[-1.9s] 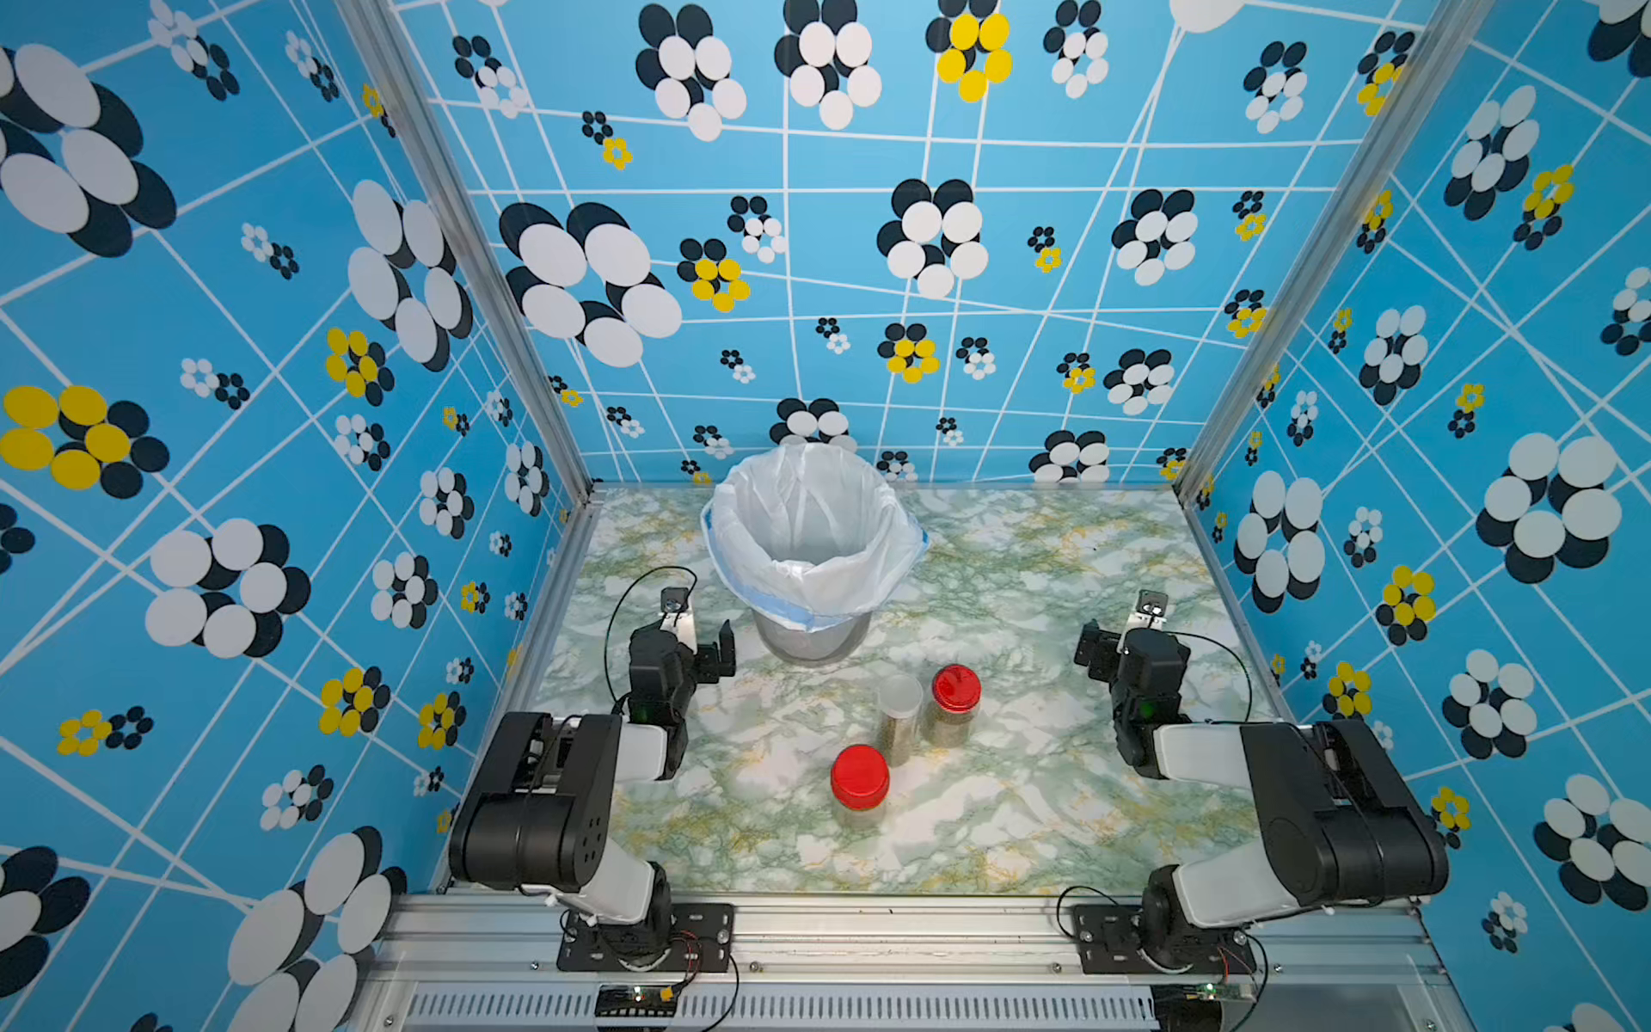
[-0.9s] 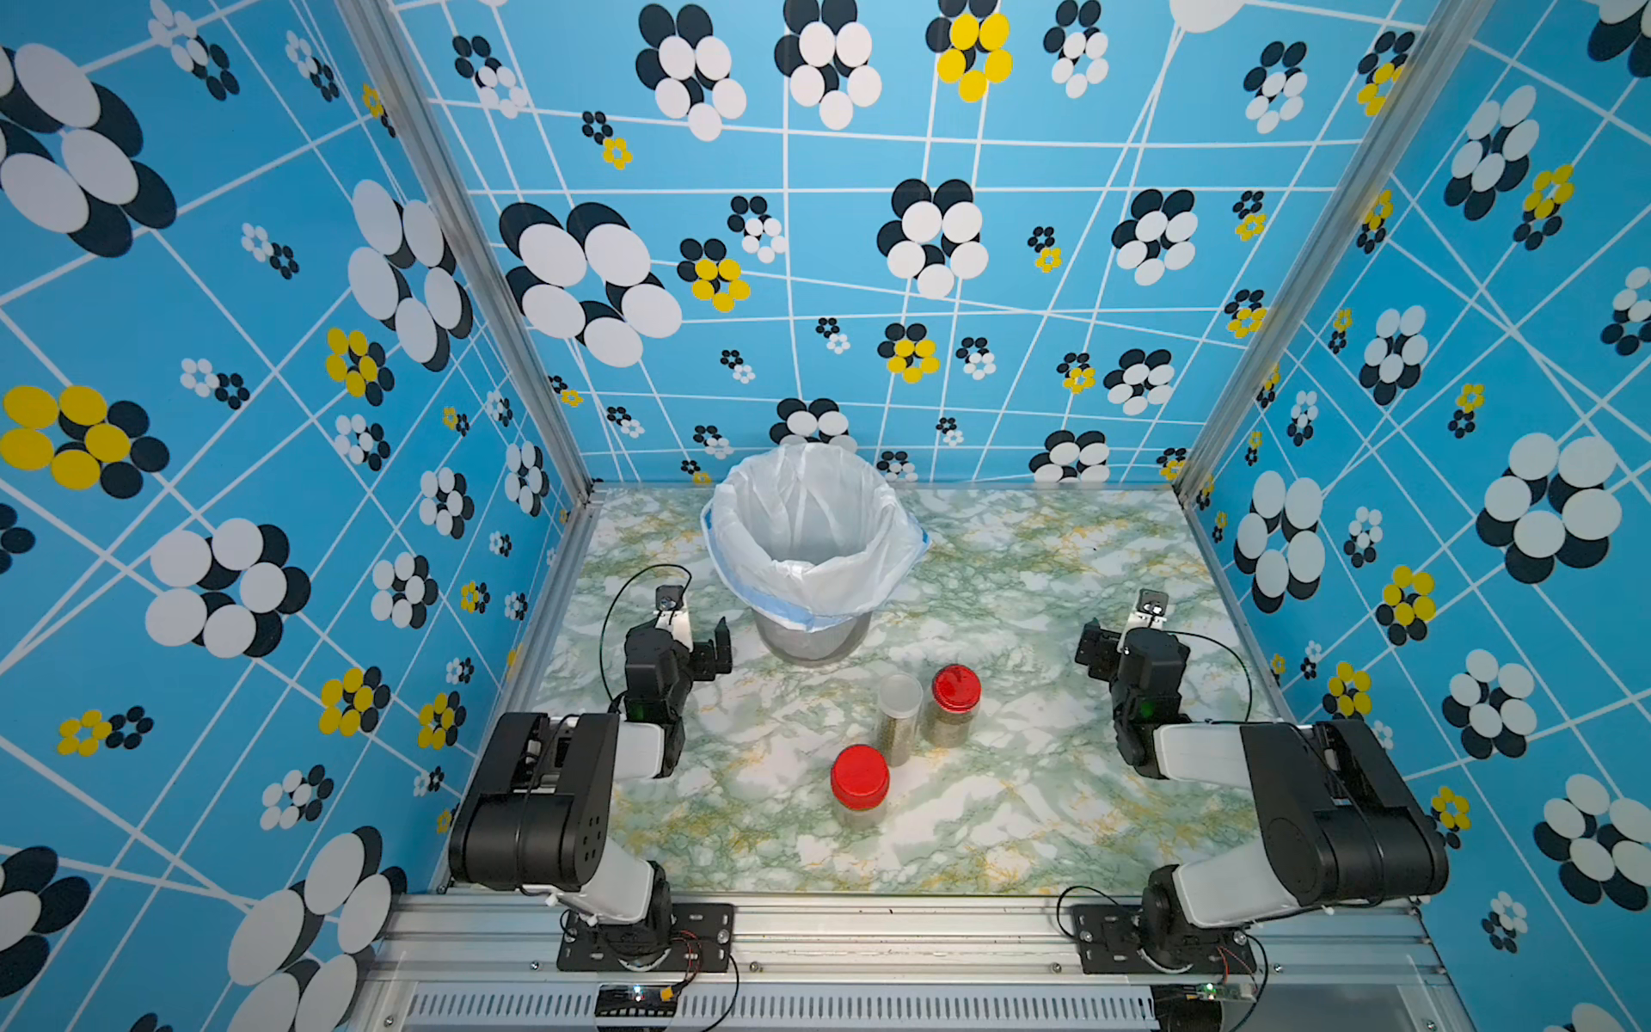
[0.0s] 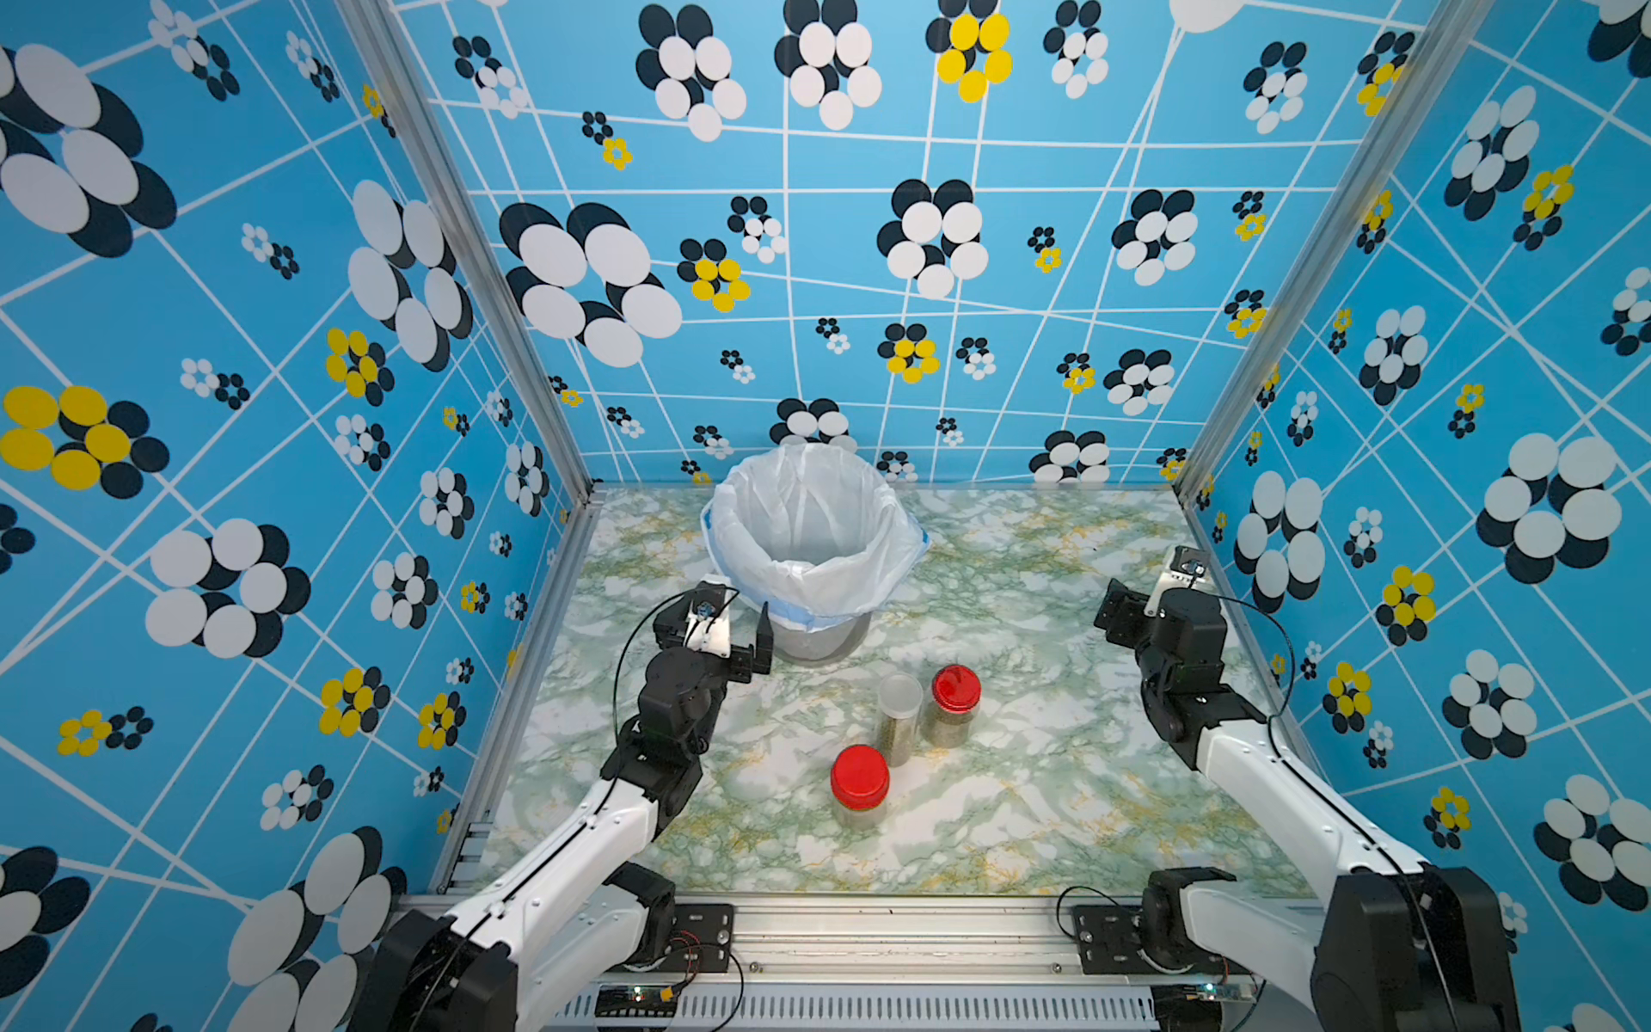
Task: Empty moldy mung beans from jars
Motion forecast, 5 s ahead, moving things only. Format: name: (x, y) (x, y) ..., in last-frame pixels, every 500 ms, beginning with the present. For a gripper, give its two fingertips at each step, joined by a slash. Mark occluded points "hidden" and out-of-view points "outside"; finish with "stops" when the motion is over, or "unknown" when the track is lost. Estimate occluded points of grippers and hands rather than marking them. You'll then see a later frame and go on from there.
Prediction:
clear jar of mung beans with translucent lid: (898, 717) (898, 717) (898, 717) (898, 717) (898, 717) (898, 717) (898, 717) (898, 717) (898, 713) (889, 681) (879, 655)
robot's left gripper: (693, 593)/(764, 606) (716, 632)/(789, 658) (787, 676)/(846, 724) (795, 683)/(853, 732) (787, 681)/(847, 728) (786, 684)/(846, 730) (784, 688)/(844, 733) (783, 687)/(843, 732) (782, 689)/(841, 734) (801, 687)/(854, 744) (828, 645)/(877, 703)
robot's right gripper: (1112, 582)/(1170, 599) (1046, 630)/(1095, 628) (999, 685)/(1037, 670) (925, 708)/(959, 680) (902, 699)/(940, 671) (891, 703)/(933, 673) (882, 701)/(922, 675) (885, 700)/(920, 678) (887, 696)/(918, 675) (882, 655)/(915, 633) (874, 629)/(907, 606)

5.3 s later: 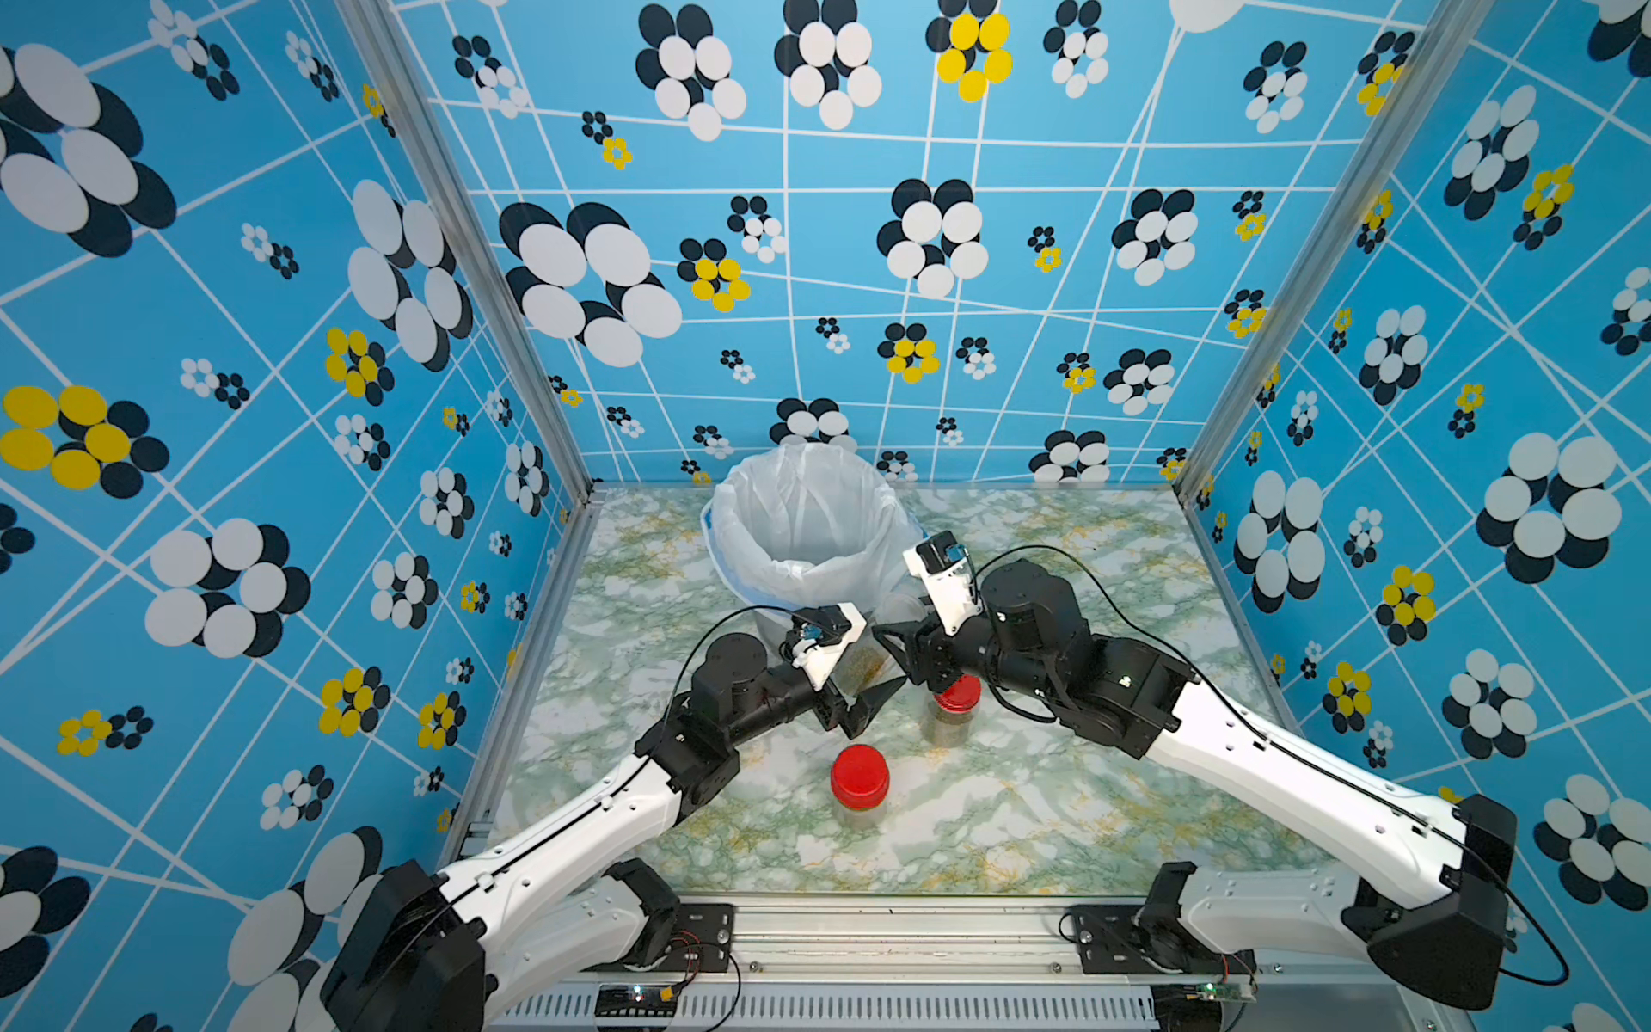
clear jar of mung beans with translucent lid: (875, 655) (872, 649) (870, 642) (854, 628) (836, 583) (825, 564) stops
robot's left gripper: (860, 617)/(905, 679) (879, 610)/(913, 660) (887, 615)/(906, 648) (868, 605)/(891, 630) (859, 569)/(885, 591) (828, 560)/(856, 577) stops
robot's right gripper: (874, 631)/(907, 607) (883, 620)/(915, 598) (878, 600)/(909, 582) (885, 569)/(926, 553) (890, 450)/(931, 442) (838, 475)/(870, 472) (835, 478)/(858, 477) (837, 480)/(855, 478) (837, 482)/(853, 479) (829, 491)/(845, 487) (824, 493)/(841, 487)

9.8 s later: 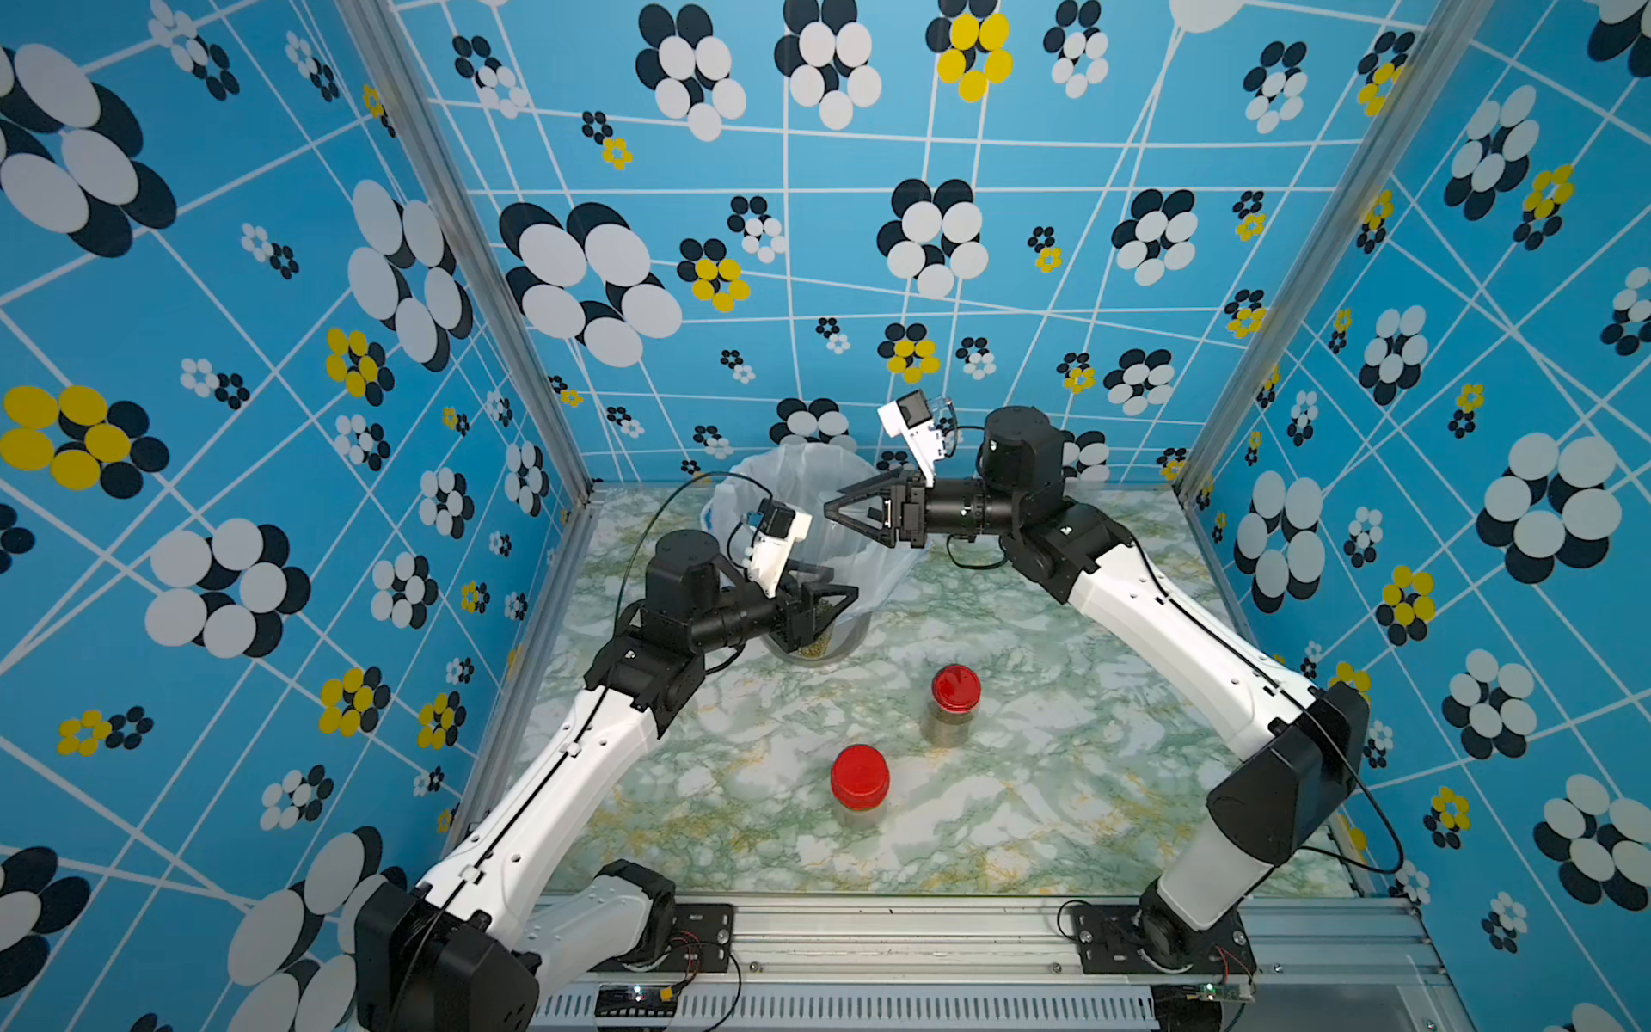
robot's left gripper: (831, 571)/(854, 588) (840, 573)/(854, 592) (816, 552)/(842, 570) (818, 563)/(847, 583) (821, 566)/(849, 586) (819, 564)/(848, 583) (824, 559)/(847, 578) (852, 569)/(862, 587) (824, 533)/(841, 547) (844, 557)/(867, 577) (849, 562)/(873, 583)
robot's right gripper: (828, 509)/(837, 498) (837, 521)/(838, 497) (844, 504)/(857, 487) (841, 491)/(860, 481) (836, 506)/(850, 499) (835, 507)/(847, 498) (830, 504)/(838, 489) (852, 527)/(850, 497) (860, 576)/(852, 552) (856, 508)/(866, 484) (846, 503)/(857, 482)

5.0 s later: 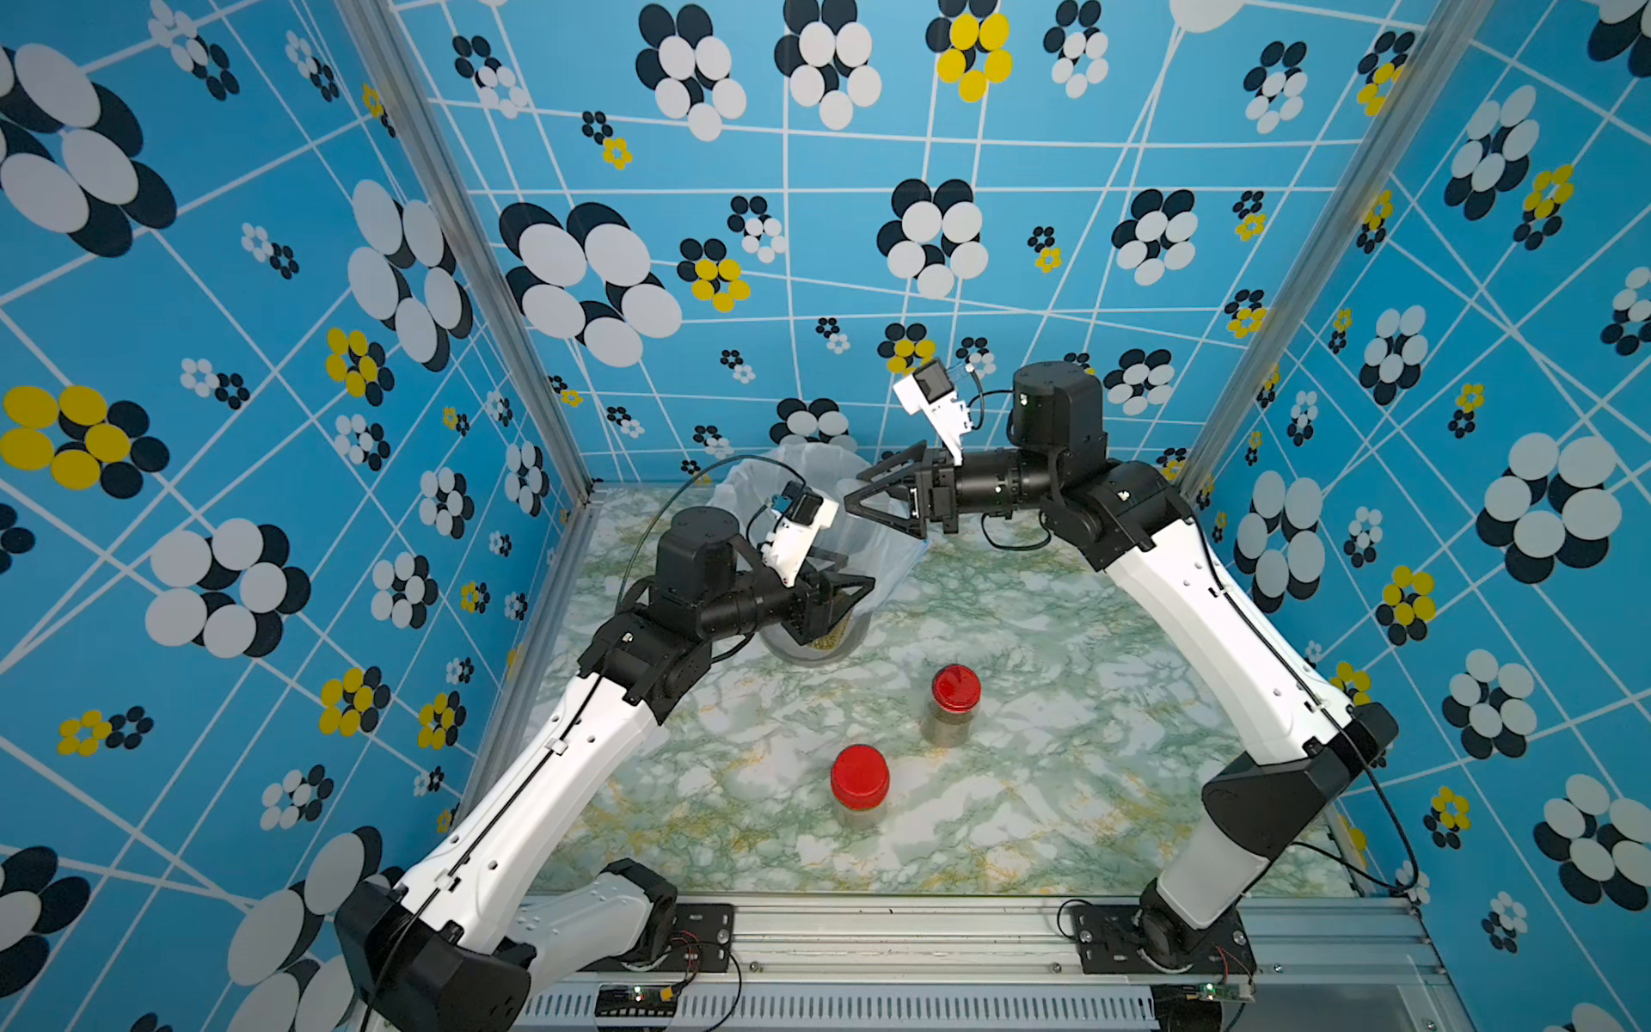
clear jar of mung beans with translucent lid: (833, 562) (833, 562) (836, 575) (854, 588) (854, 593) (843, 575) (835, 566) (839, 572) (850, 584) (840, 568) (823, 557)
robot's right gripper: (846, 503)/(857, 482) (839, 510)/(847, 493) (835, 521)/(840, 502) (879, 560)/(866, 522) (888, 567)/(874, 530) (859, 520)/(867, 498) (853, 502)/(862, 490) (849, 513)/(856, 493) (878, 561)/(869, 523) (866, 518)/(872, 488) (848, 486)/(863, 473)

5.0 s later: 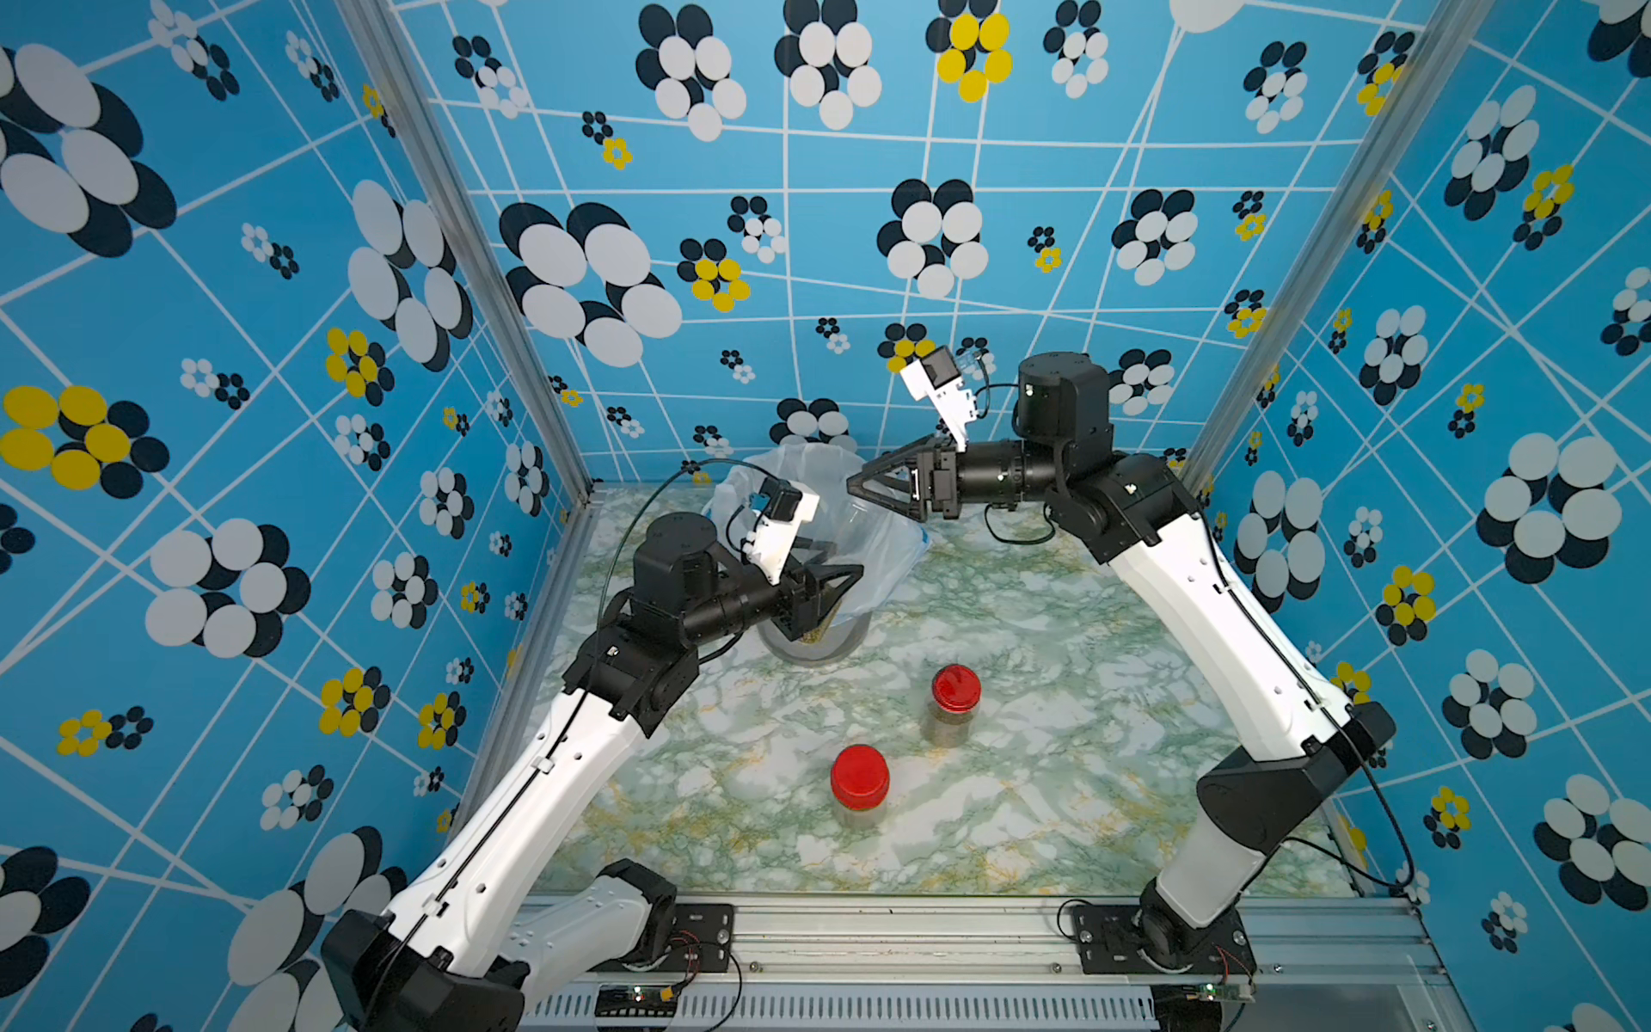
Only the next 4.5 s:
robot's right gripper: (848, 486)/(863, 473) (843, 495)/(857, 486) (840, 500)/(852, 485) (863, 530)/(864, 495) (863, 530)/(877, 479) (855, 472)/(878, 456) (850, 482)/(872, 473) (850, 491)/(868, 484) (847, 493)/(859, 482) (867, 516)/(870, 486)

